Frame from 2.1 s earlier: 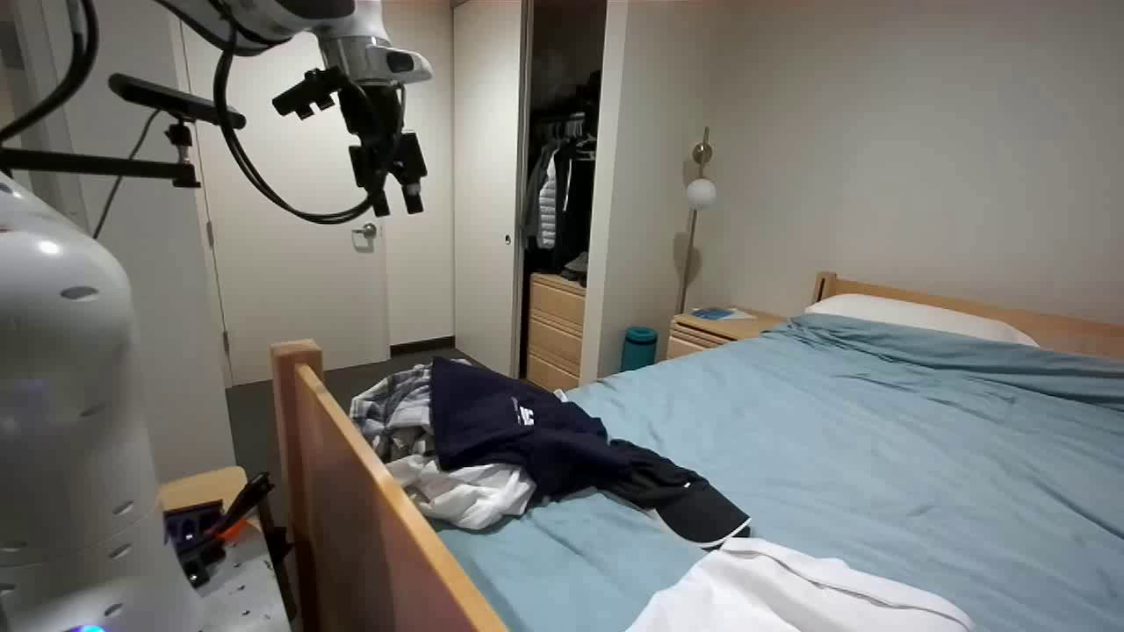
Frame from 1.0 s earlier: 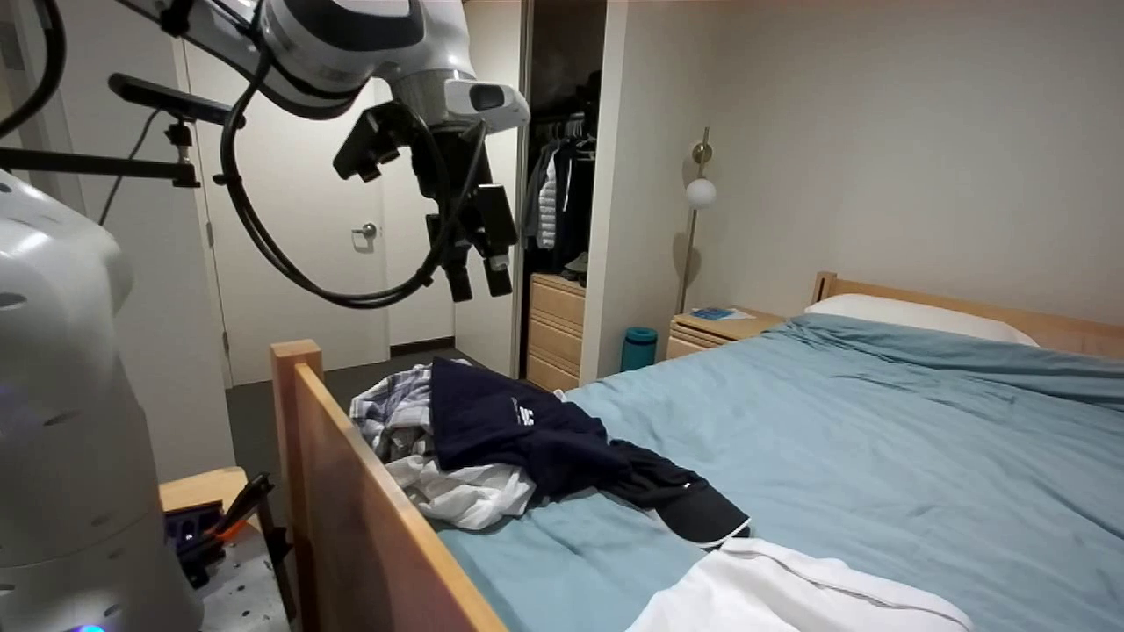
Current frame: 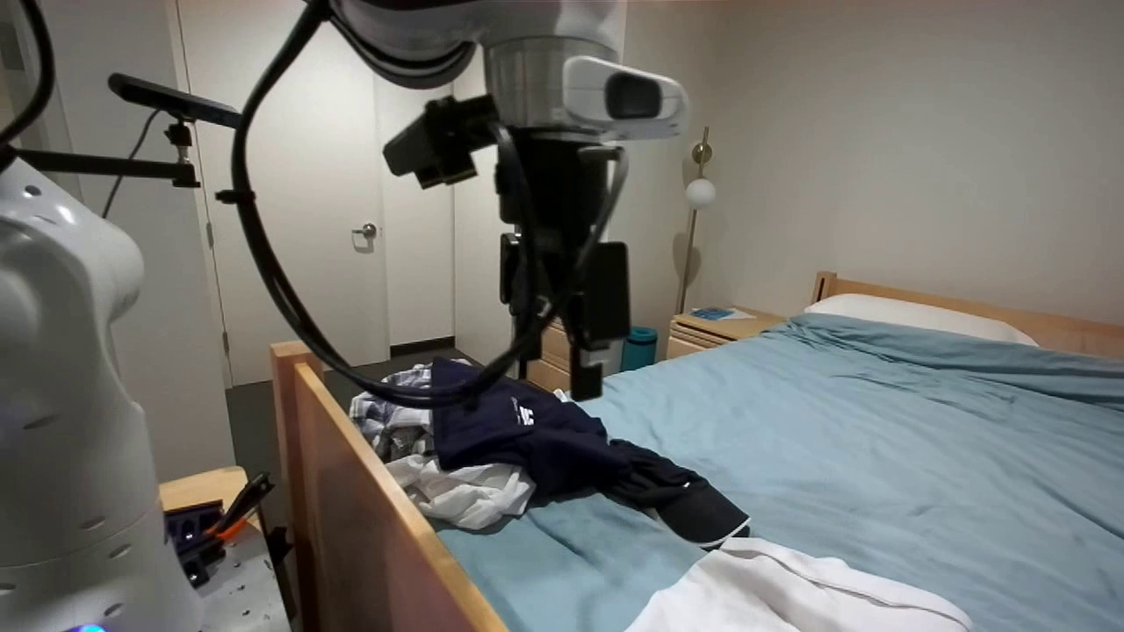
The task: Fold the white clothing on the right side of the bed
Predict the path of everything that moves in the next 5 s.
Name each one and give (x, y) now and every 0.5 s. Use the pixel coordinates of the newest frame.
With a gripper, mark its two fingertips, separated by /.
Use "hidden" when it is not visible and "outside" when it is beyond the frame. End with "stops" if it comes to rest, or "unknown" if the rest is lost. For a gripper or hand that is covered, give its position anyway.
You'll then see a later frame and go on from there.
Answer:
gripper: (584, 399)/(533, 364) (657, 412)/(584, 375) (718, 437)/(675, 389) (789, 439)/(764, 400) (792, 461)/(788, 425) (833, 522)/(851, 493) (821, 502)/(833, 480) (804, 521)/(823, 504) (802, 551)/(827, 540) (805, 587)/(834, 581) (800, 585)/(829, 580)

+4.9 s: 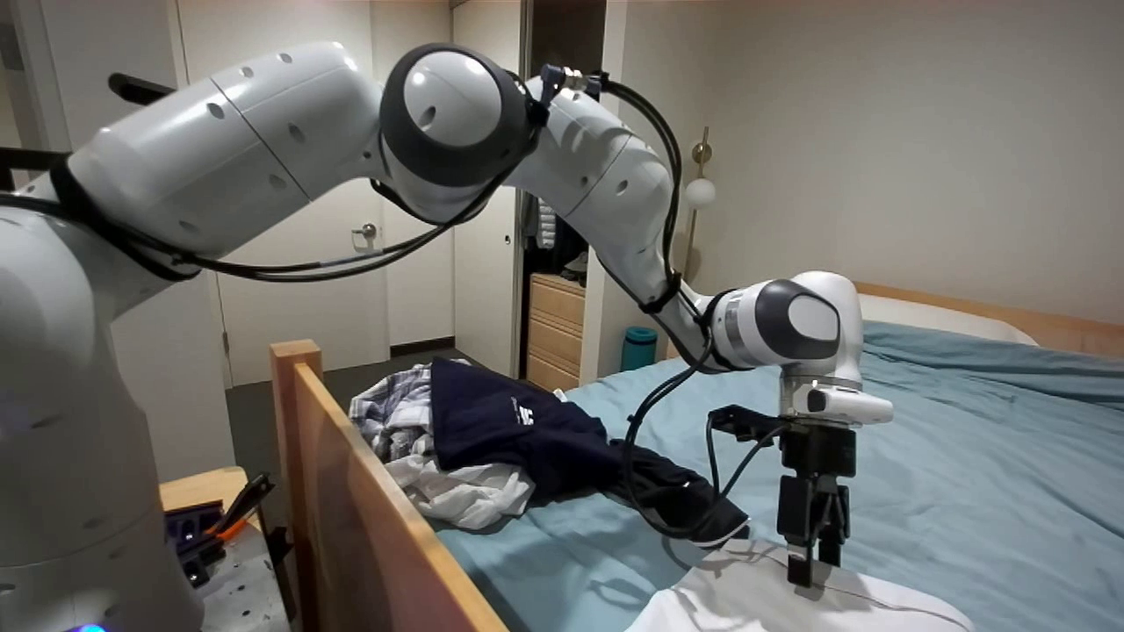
white garment: (794, 600) (794, 600) (794, 600) (794, 602) (807, 592) (830, 573) (854, 554) (870, 541) (869, 555) (852, 567) (857, 569)
gripper: (802, 586)/(831, 581) (787, 566)/(815, 562) (776, 588)/(805, 589) (787, 598)/(806, 598) (804, 596)/(808, 597) (853, 548)/(855, 547) (883, 488)/(886, 487) (910, 460)/(913, 459) (897, 490)/(901, 489) (822, 534)/(833, 530) (843, 539)/(848, 534)

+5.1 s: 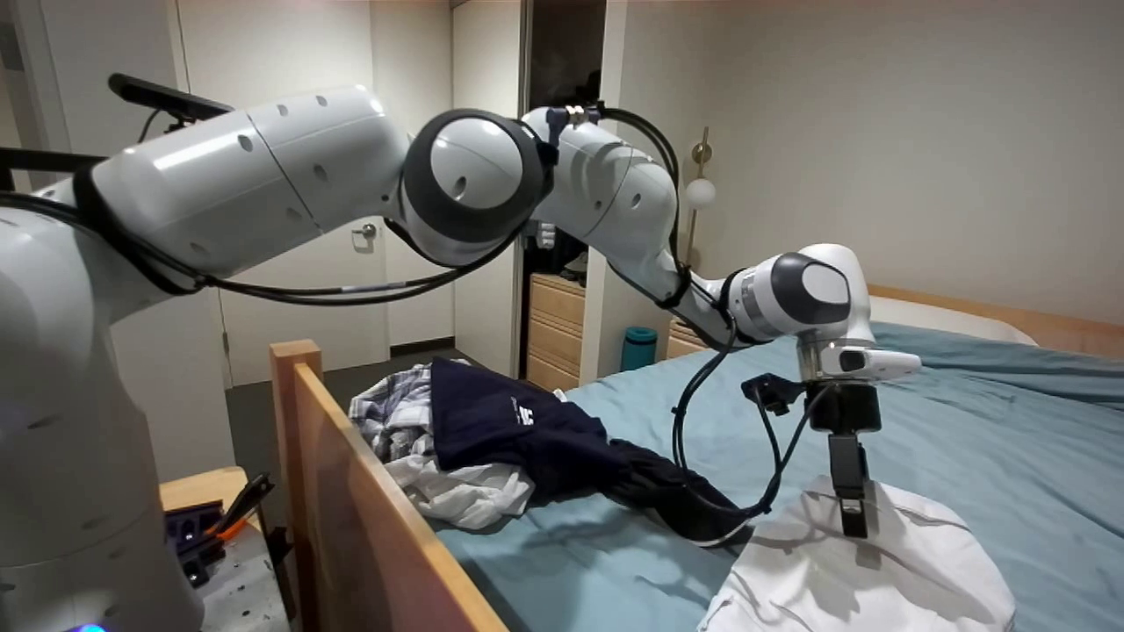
white garment: (861, 569) (865, 569) (870, 569) (873, 564) (866, 561) (845, 582) (818, 587) (824, 594) (839, 599) stops
gripper: (857, 538)/(862, 532) (885, 523)/(901, 511) (898, 554)/(910, 546) (952, 541)/(954, 538) (938, 553)/(939, 551) outside outside outside outside/(796, 612) (827, 547)/(861, 518) (874, 589)/(926, 561)

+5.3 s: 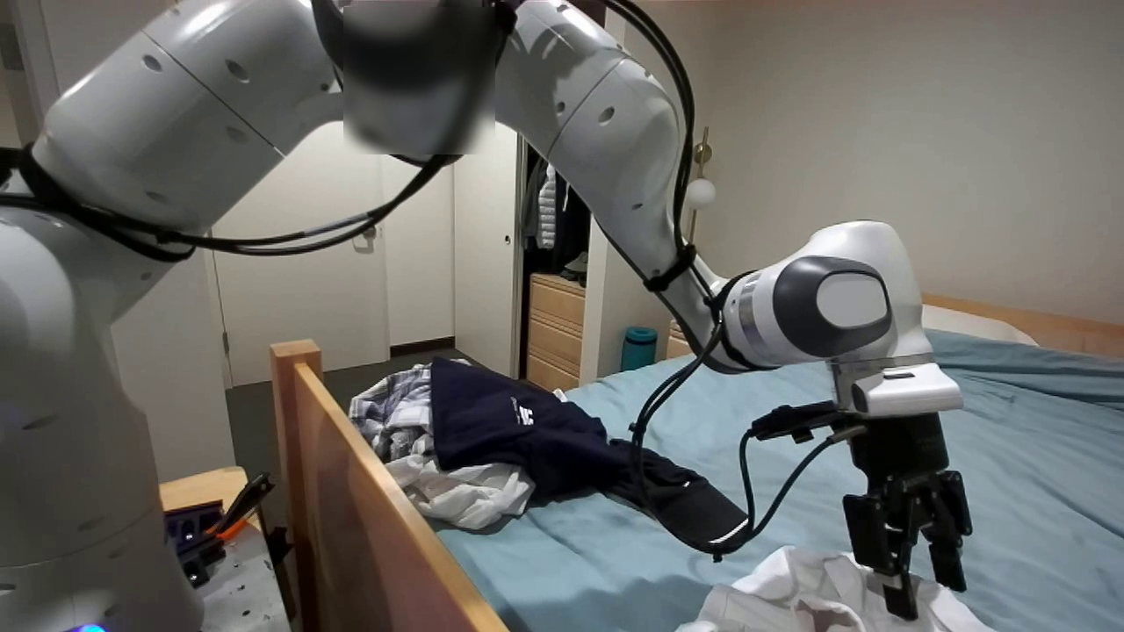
white garment: (832, 600) (834, 599) (830, 594) (800, 581) (784, 586) (773, 595) stops
gripper: (906, 615)/(953, 590) (896, 598)/(915, 587) (822, 568)/(825, 565) (754, 611)/(754, 606) outside outside (817, 581)/(806, 573) (788, 532)/(812, 520) (803, 577)/(858, 573) (820, 593)/(877, 594) (801, 604)/(815, 602)

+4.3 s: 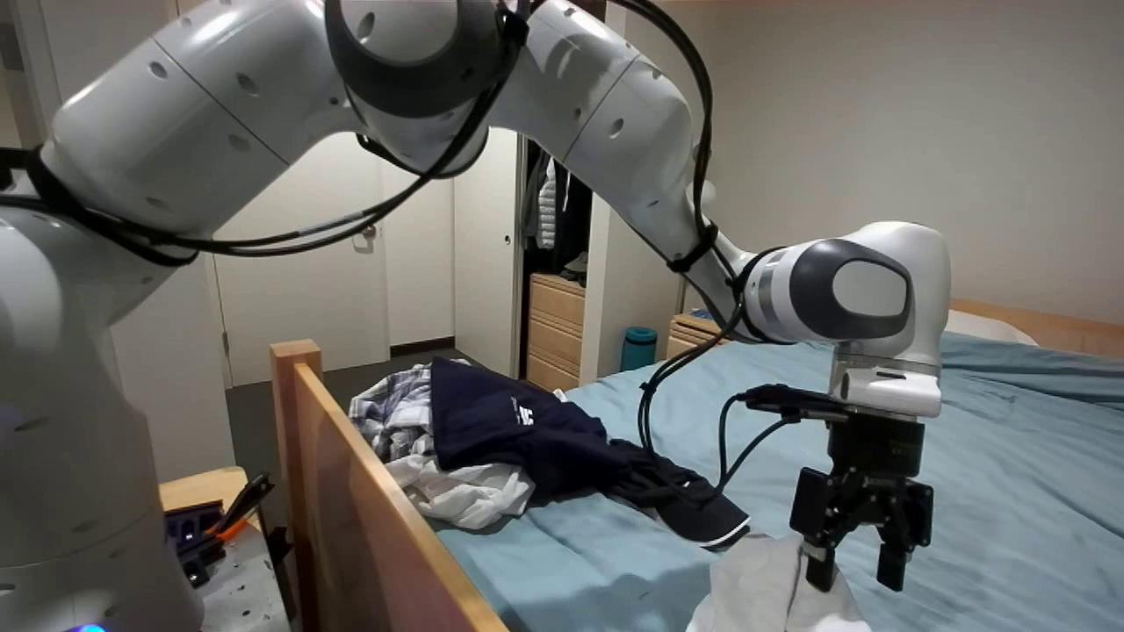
white garment: (773, 593) (770, 589) (763, 585) (718, 600) (684, 613) (687, 612) (716, 605) stops
gripper: (821, 588)/(889, 589) (804, 600)/(828, 597) (800, 608)/(801, 608) outside outside outside outside (768, 600)/(788, 586) (823, 480)/(822, 462) (795, 406)/(787, 390) (796, 400)/(787, 382)

